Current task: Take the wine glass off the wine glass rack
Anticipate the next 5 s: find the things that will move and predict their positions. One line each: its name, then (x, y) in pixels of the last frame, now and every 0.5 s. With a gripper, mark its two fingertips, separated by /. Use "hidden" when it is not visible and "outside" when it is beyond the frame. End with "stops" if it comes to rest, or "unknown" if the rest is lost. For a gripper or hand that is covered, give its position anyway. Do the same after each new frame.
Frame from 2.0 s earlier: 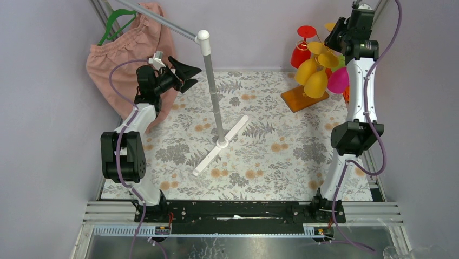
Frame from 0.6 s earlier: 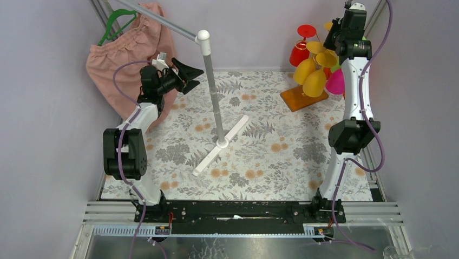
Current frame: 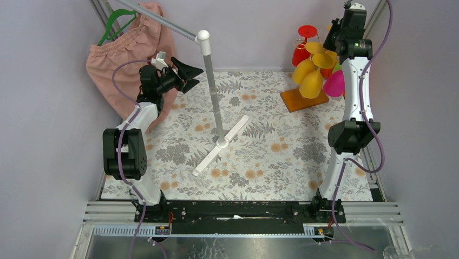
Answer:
gold wine glass rack with wooden base: (313, 75) (313, 75) (308, 75) (308, 74) (310, 74) (312, 74) (312, 75) (311, 76) (308, 77) (305, 77) (297, 77)
yellow wine glass: (306, 65) (304, 65) (294, 68) (295, 67) (297, 67) (300, 68) (302, 68) (302, 69) (298, 69) (295, 69) (287, 69)
yellow wine glass: (315, 77) (311, 77) (297, 82) (296, 80) (297, 80) (299, 81) (300, 81) (299, 81) (296, 81) (293, 81) (286, 82)
red wine glass: (303, 48) (303, 48) (289, 49) (292, 48) (297, 48) (300, 48) (301, 49) (299, 50) (295, 51) (291, 50) (282, 50)
pink wine glass: (338, 77) (336, 78) (323, 80) (323, 81) (323, 82) (322, 80) (322, 78) (321, 79) (318, 78) (315, 76) (307, 76)
green wine glass: (345, 58) (345, 59) (333, 61) (335, 63) (338, 65) (338, 67) (338, 69) (337, 70) (334, 69) (331, 67) (324, 65)
robot's left gripper: (200, 80)/(203, 70) (200, 79)/(203, 69) (200, 80)/(204, 69) (201, 80)/(204, 69) (202, 80)/(205, 70) (205, 79)/(209, 68) (207, 77)/(210, 68) stops
robot's right gripper: (326, 42)/(327, 42) (324, 42)/(325, 42) (310, 44)/(311, 44) (314, 44)/(314, 44) (317, 45)/(318, 45) (322, 47)/(323, 47) (323, 47)/(324, 48) (323, 47)/(323, 48) (318, 47)/(319, 47) (313, 45)/(314, 46) (304, 46)/(305, 46)

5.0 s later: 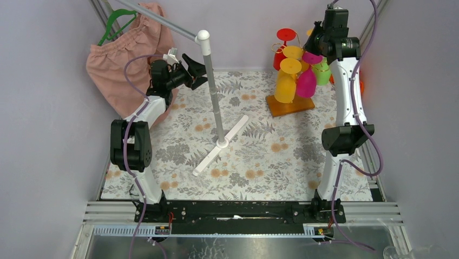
gold wine glass rack with wooden base: (298, 77) (290, 76) (283, 75) (269, 77) stops
yellow wine glass: (288, 69) (277, 68) (270, 67) (258, 69) (255, 70) (257, 71) stops
yellow wine glass: (287, 82) (276, 82) (271, 80) (261, 84) (259, 84) (261, 85) stops
red wine glass: (283, 50) (271, 50) (265, 49) (251, 51) (248, 53) (251, 54) (254, 55) stops
pink wine glass: (308, 76) (298, 74) (291, 74) (281, 75) (278, 75) (280, 77) stops
green wine glass: (325, 66) (314, 62) (308, 61) (295, 62) (293, 62) (295, 64) (297, 66) stops
robot's left gripper: (209, 78)/(213, 68) (210, 79)/(214, 69) (210, 79)/(214, 69) (210, 79)/(214, 69) (211, 79)/(215, 70) (214, 82)/(217, 72) (228, 79)/(230, 68) (248, 69)/(249, 59) (251, 72)/(253, 61) (258, 66)/(259, 58) (260, 61)/(261, 55)
robot's right gripper: (305, 46)/(306, 46) (291, 44)/(292, 44) (285, 43)/(286, 43) (274, 45)/(275, 46) (270, 46)/(270, 46) (273, 50)/(275, 50) (270, 44)/(279, 46) (281, 46)/(289, 48) (290, 45)/(297, 47) (290, 48)/(295, 49) (288, 56)/(292, 56)

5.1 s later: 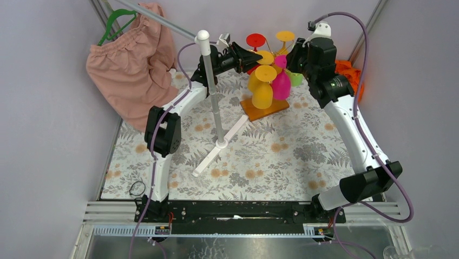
yellow wine glass: (259, 72) (259, 72) (259, 72) (258, 73) (257, 75) (256, 76) (255, 77) (253, 78) (253, 79) (254, 77) (255, 75)
green wine glass: (298, 67) (298, 66) (298, 66) (297, 65) (296, 64) (294, 63) (293, 61) (292, 60) stops
robot's left gripper: (261, 60)/(261, 56) (260, 59)/(261, 57) (261, 59)/(261, 57) (260, 60)/(261, 58) (261, 60)/(261, 59) (261, 60)/(261, 59) (260, 60)/(261, 58) (260, 60)/(260, 59) (257, 63)/(258, 60) (255, 64)/(255, 60) (252, 69)/(254, 62)
robot's right gripper: (288, 56)/(292, 57) (287, 56)/(291, 57) (285, 56)/(291, 57) (284, 56)/(291, 58) (283, 58)/(290, 59) (282, 58)/(289, 60) (282, 59)/(289, 60) stops

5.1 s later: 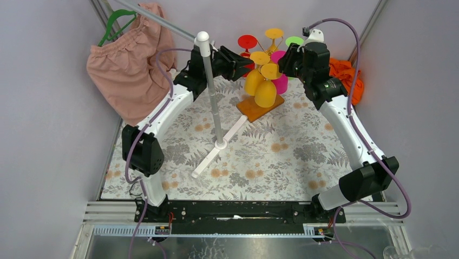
yellow wine glass: (267, 87) (267, 87) (267, 87) (267, 87) (267, 88) (266, 89) (265, 88) (265, 87) (263, 86) (259, 83) (258, 81)
robot's left gripper: (250, 70)/(253, 62) (253, 68)/(257, 59) (253, 68)/(256, 61) (253, 75)/(255, 70) (246, 79)/(248, 73) (231, 66)/(232, 59) (242, 63)/(242, 56) (244, 57)/(244, 54) (244, 52)/(244, 51) (241, 48)/(241, 47) (240, 44)/(239, 42)

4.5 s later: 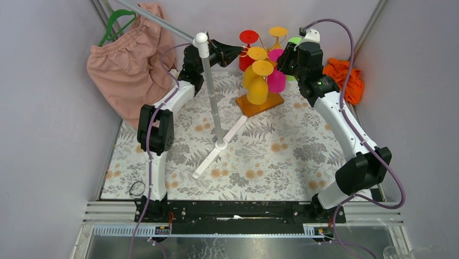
yellow wine glass: (253, 70) (252, 68) (251, 68) (248, 69) (245, 71) (241, 72) (238, 74) (235, 75) (232, 77) (229, 78) (226, 80)
robot's left gripper: (240, 48)/(240, 47) (239, 45)/(239, 41) (234, 53)/(234, 46) (247, 58)/(248, 52) (250, 55)/(251, 51) (251, 52)/(252, 51) (252, 52)/(252, 51) (252, 52)/(252, 51) (250, 52)/(250, 51) (248, 53)/(248, 51) (245, 54)/(245, 52)

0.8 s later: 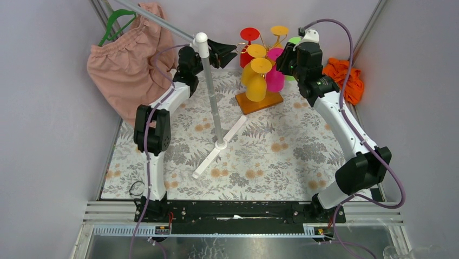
yellow wine glass: (252, 67) (249, 69) (246, 70) (242, 72) (239, 73) (236, 75) (233, 76) (230, 78) (227, 79) (224, 81) (221, 82)
robot's left gripper: (234, 52)/(234, 45) (244, 57)/(244, 50) (249, 55)/(250, 49) (251, 53)/(251, 51) (252, 52)/(252, 51) (252, 52)/(252, 51) (251, 52)/(251, 51) (249, 52)/(249, 51) (245, 53)/(245, 52) (245, 54)/(245, 53) (242, 57)/(242, 56)

